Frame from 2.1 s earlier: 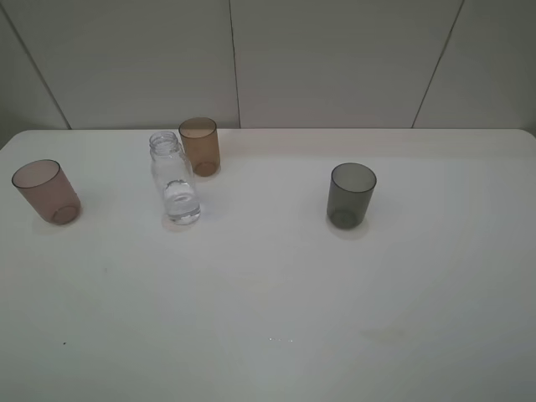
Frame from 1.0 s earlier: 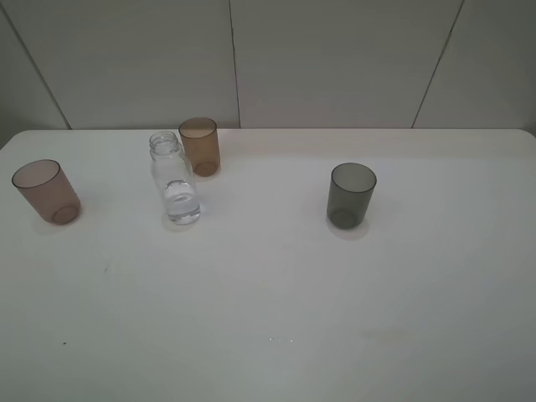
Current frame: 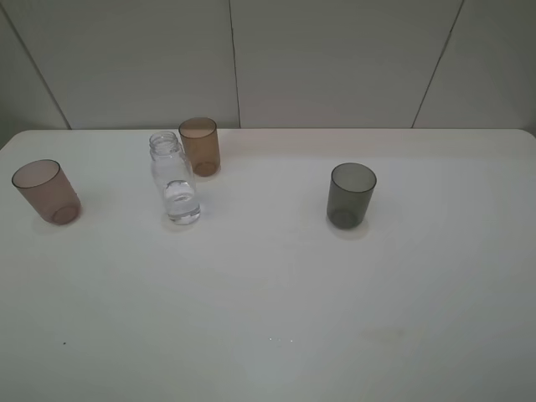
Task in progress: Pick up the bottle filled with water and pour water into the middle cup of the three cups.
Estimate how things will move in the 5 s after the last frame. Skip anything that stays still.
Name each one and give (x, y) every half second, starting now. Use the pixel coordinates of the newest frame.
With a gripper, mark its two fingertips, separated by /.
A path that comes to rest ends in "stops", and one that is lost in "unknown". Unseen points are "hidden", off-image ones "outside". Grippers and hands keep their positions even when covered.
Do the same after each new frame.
black robot gripper: outside outside outside (99, 143)/(142, 170) (123, 180)/(169, 204) (124, 190)/(171, 208) (91, 200)/(146, 208) (84, 209)/(144, 215) (108, 205)/(164, 211) (136, 193)/(188, 196) (149, 191)/(196, 196)

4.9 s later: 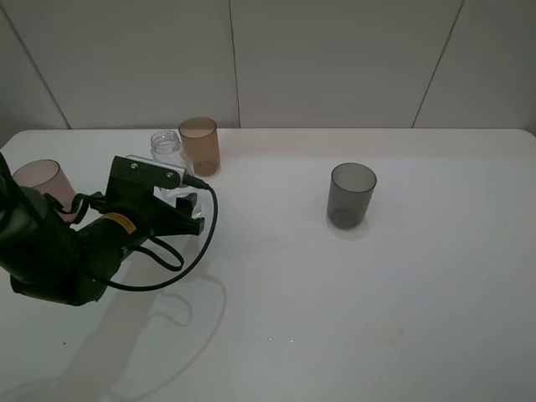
clear plastic bottle: (176, 178) (176, 175) (174, 173) (172, 171) (174, 169) (176, 170) (177, 169) (177, 164) (176, 158) (171, 125) (153, 97)
black robot gripper: (147, 192)/(196, 197) (156, 187)/(197, 192) (157, 184)/(197, 188) (156, 181)/(195, 185) (158, 173)/(198, 177) (162, 174)/(202, 179) (164, 173)/(206, 179) (162, 169)/(203, 175) (161, 165)/(200, 171) (154, 135)/(196, 147) (135, 108)/(180, 128)

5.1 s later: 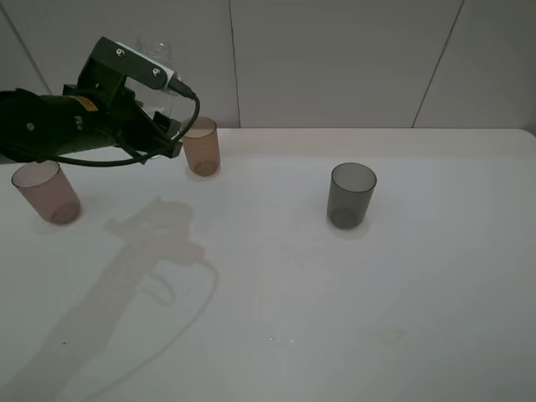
clear plastic bottle: (150, 93) (115, 89) (101, 86) (101, 88) (109, 98) (119, 106) (126, 107) (131, 106) (133, 101) (132, 99) (130, 97)
black robot gripper: (131, 104)/(178, 125) (94, 93)/(136, 117) (83, 86)/(121, 116) (86, 81)/(116, 117) (99, 85)/(119, 127) (113, 88)/(125, 134) (121, 88)/(128, 134) (127, 86)/(130, 132) (131, 81)/(130, 126) (132, 79)/(128, 124) (132, 77)/(124, 122)

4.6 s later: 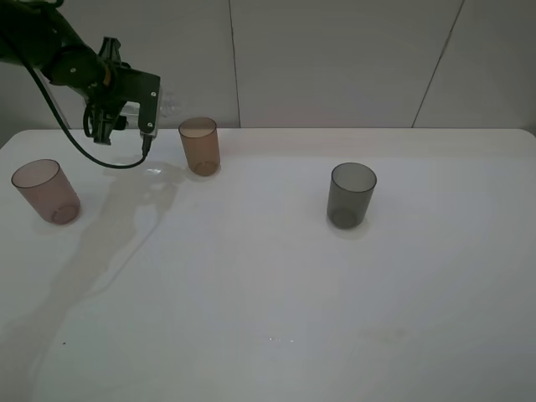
clear plastic bottle: (131, 99) (130, 97) (132, 94) (134, 93) (135, 90) (137, 88) (140, 84) (142, 77) stops
black robot gripper: (132, 79)/(126, 124) (132, 77)/(123, 122) (136, 74)/(125, 119) (138, 72)/(128, 117) (139, 70)/(130, 115) (141, 68)/(132, 113) (144, 64)/(136, 108) (146, 57)/(137, 101) (149, 55)/(137, 98) stops

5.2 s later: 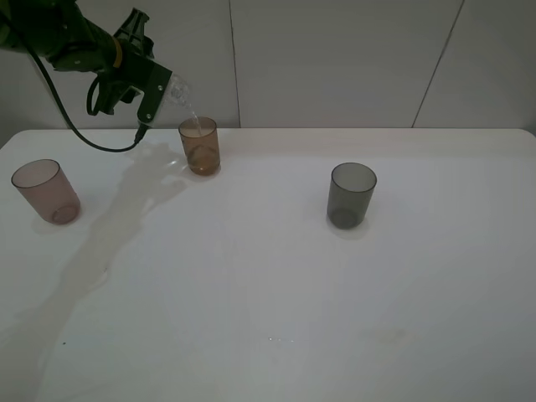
clear plastic bottle: (145, 75) (144, 74) (143, 74) (144, 73) (149, 72) (153, 71) (155, 71) (157, 68) (165, 64) (191, 45) (214, 78)
black robot gripper: (152, 54)/(135, 96) (153, 54)/(132, 95) (154, 54)/(130, 94) (157, 53)/(128, 93) (163, 53)/(132, 91) (170, 52)/(135, 88) (174, 51)/(137, 86) (175, 48)/(139, 84) (175, 45)/(149, 80) (178, 39)/(202, 57) (197, 84)/(241, 96)

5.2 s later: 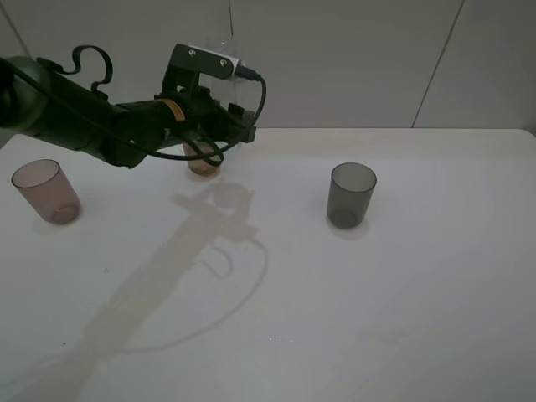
clear plastic bottle: (221, 95) (246, 147) (248, 170) (247, 175) stops
black robot gripper: (205, 106)/(252, 116) (231, 155)/(274, 171) (232, 173)/(277, 190) (231, 167)/(282, 188) (229, 137)/(285, 160) (208, 80)/(265, 103) (134, 40)/(185, 65) outside outside outside outside

